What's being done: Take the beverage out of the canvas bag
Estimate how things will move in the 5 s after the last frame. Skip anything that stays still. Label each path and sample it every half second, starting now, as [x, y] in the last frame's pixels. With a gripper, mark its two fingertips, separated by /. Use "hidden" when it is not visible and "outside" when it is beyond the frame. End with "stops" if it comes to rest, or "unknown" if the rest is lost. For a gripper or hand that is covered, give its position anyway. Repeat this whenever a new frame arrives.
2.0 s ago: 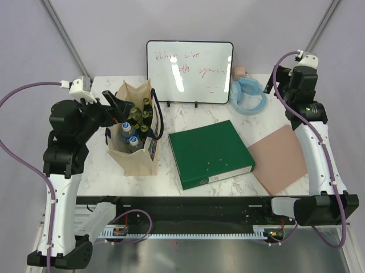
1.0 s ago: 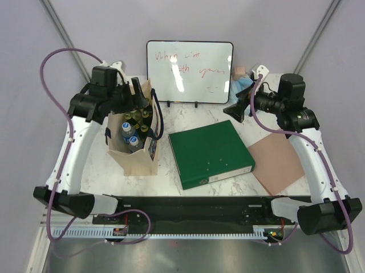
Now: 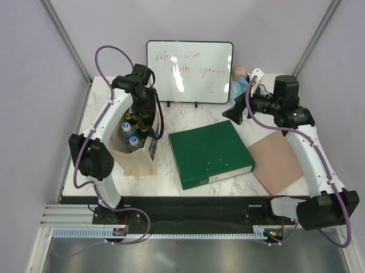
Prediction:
green glass bottle: [147, 119] [147, 119] [146, 116] [144, 107] [144, 103] [146, 101] [163, 98] [185, 98] [189, 100] [184, 105] [182, 104]
robot's left gripper: [140, 115]/[152, 115] [144, 115]/[150, 115] [142, 110]/[148, 110] [136, 90]/[142, 90] [134, 86]/[140, 86] [134, 80]/[140, 80] [156, 77]/[162, 77] [181, 78]/[187, 79] [187, 84]/[192, 85] [183, 90]/[188, 91] [176, 84]/[193, 87]
robot's right gripper: [223, 113]/[235, 100] [223, 113]/[234, 100] [223, 113]/[234, 100] [222, 112]/[233, 100] [222, 112]/[232, 99] [222, 112]/[232, 99] [222, 112]/[233, 99] [227, 115]/[239, 103] [228, 118]/[241, 106] [228, 119]/[240, 107] [226, 120]/[238, 109]

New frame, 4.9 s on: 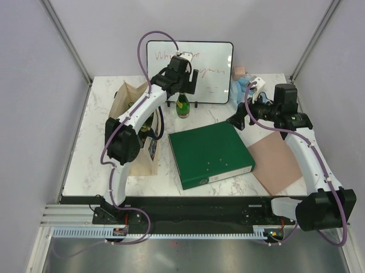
green glass bottle: [148, 110] [148, 110] [148, 110] [148, 111] [149, 112] [149, 113] [149, 114] [149, 115] [152, 116] [155, 115] [156, 114]
green glass bottle with red emblem: hidden [133, 123] [133, 123] [133, 123] [133, 123] [133, 123] [133, 123] [134, 122] [138, 122] stops
beige canvas bag: [134, 129] [134, 129] [134, 129] [135, 129] [136, 129] [136, 129] [136, 129] [136, 129] [138, 129] [141, 129] [142, 129]
clear glass bottle: [136, 114] [136, 114] [136, 114] [136, 114] [136, 114] [136, 114] [136, 114] [137, 113] [141, 114] [144, 113] [144, 113]
robot's left gripper: [177, 85]/[193, 89] [136, 71]/[159, 73] [100, 119]/[123, 114] [98, 130]/[119, 124] [101, 138]/[122, 131] [104, 140]/[124, 133] [104, 142]/[124, 134] [108, 142]/[128, 135] [115, 141]/[134, 134] [118, 140]/[138, 135] [126, 137]/[145, 132]
robot's right gripper: [227, 120]/[239, 109] [192, 117]/[198, 99] [132, 115]/[142, 100] [127, 111]/[139, 103] [137, 100]/[150, 95] [141, 105]/[151, 100] [144, 103]/[149, 99] [142, 103]/[147, 99] [145, 107]/[149, 103] [152, 107]/[156, 104] [151, 105]/[155, 101]

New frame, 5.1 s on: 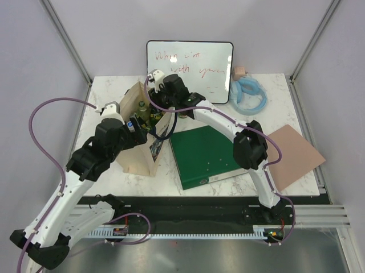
green glass bottle: [156, 114] [156, 113] [156, 113] [156, 113] [157, 113] [157, 114] [158, 114] [158, 115] [158, 115] [157, 114] [158, 101]
robot's left gripper: [127, 136]/[146, 131] [127, 132]/[147, 127] [126, 133]/[145, 128] [124, 133]/[144, 127] [123, 132]/[143, 126] [124, 129]/[144, 124] [138, 138]/[156, 136] [143, 140]/[160, 138] [142, 140]/[158, 138] [134, 130]/[152, 127] [132, 129]/[150, 126]
robot's right gripper: [151, 105]/[155, 101] [151, 105]/[155, 100] [147, 104]/[155, 96] [143, 102]/[155, 93] [141, 99]/[154, 89] [146, 104]/[154, 95] [149, 106]/[158, 98] [151, 109]/[160, 101] [154, 109]/[158, 105] [154, 108]/[158, 105] [155, 92]/[159, 88]

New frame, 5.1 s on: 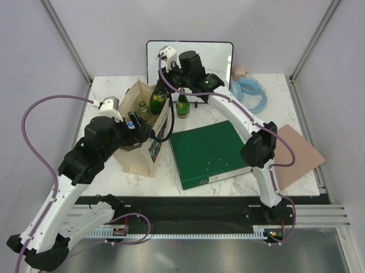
green glass bottle: [159, 98] [161, 88] [178, 93] [197, 101] [211, 107] [205, 105] stops
robot's left gripper: [132, 129]/[150, 126] [131, 129]/[149, 126] [129, 131]/[148, 128] [127, 132]/[146, 128] [126, 134]/[145, 130] [125, 134]/[145, 130] [124, 132]/[144, 128] [123, 128]/[142, 123] [123, 126]/[138, 120] [127, 127]/[138, 124] [129, 126]/[135, 125]
robot's right gripper: [156, 88]/[160, 84] [159, 73]/[164, 69] [180, 51]/[185, 47] [209, 71]/[214, 68] [209, 92]/[213, 88] [203, 94]/[207, 91] [200, 96]/[207, 90] [204, 93]/[217, 80] [206, 105]/[218, 91] [206, 109]/[217, 95] [207, 109]/[218, 96]

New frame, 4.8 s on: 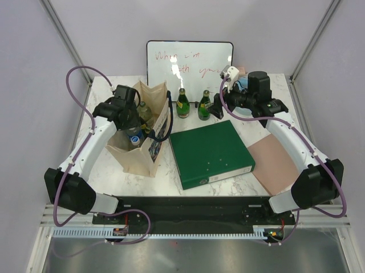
water bottle with blue label: [134, 132] [130, 132] [122, 119] [116, 98] [117, 79] [120, 70] [122, 77] [119, 83] [118, 85] stops
robot's left gripper: [128, 127]/[137, 125] [126, 126]/[133, 124] [109, 102]/[117, 100] [99, 73]/[107, 71] [99, 51]/[108, 49] [103, 42]/[110, 40] [108, 52]/[115, 50] [106, 64]/[112, 62] [109, 73]/[114, 71] [105, 73]/[119, 67] [91, 67]/[108, 60]
robot's right gripper: [207, 109]/[218, 96] [207, 109]/[218, 96] [206, 110]/[217, 97] [206, 110]/[216, 97] [206, 110]/[216, 97] [206, 113]/[216, 99] [207, 116]/[217, 102] [209, 120]/[218, 106] [209, 120]/[217, 105] [204, 115]/[212, 100] [161, 121]/[164, 103]

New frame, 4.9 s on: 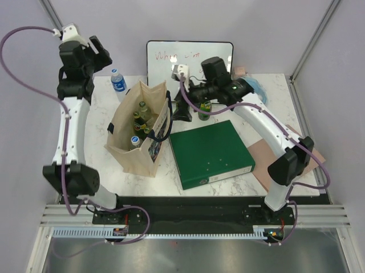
green glass bottle with red emblem: [140, 125] [140, 125] [140, 125] [140, 125] [140, 125] [139, 125] [139, 125] [140, 119] [141, 101] [169, 83] [228, 96]
robot's left gripper: [91, 60]/[108, 53] [100, 107]/[118, 101] [104, 130]/[121, 124] [105, 133]/[122, 127] [105, 134]/[122, 128] [106, 134]/[123, 128] [107, 134]/[123, 128] [106, 132]/[122, 126] [107, 131]/[124, 125] [117, 120]/[131, 116] [132, 118]/[145, 116]
robot's right gripper: [171, 118]/[175, 100] [138, 117]/[146, 101] [133, 115]/[143, 103] [134, 117]/[141, 109] [135, 124]/[141, 117] [132, 122]/[137, 115] [131, 120]/[134, 115] [132, 115]/[135, 111] [135, 84]/[139, 80] [165, 51]/[170, 47] [223, 71]/[229, 68]

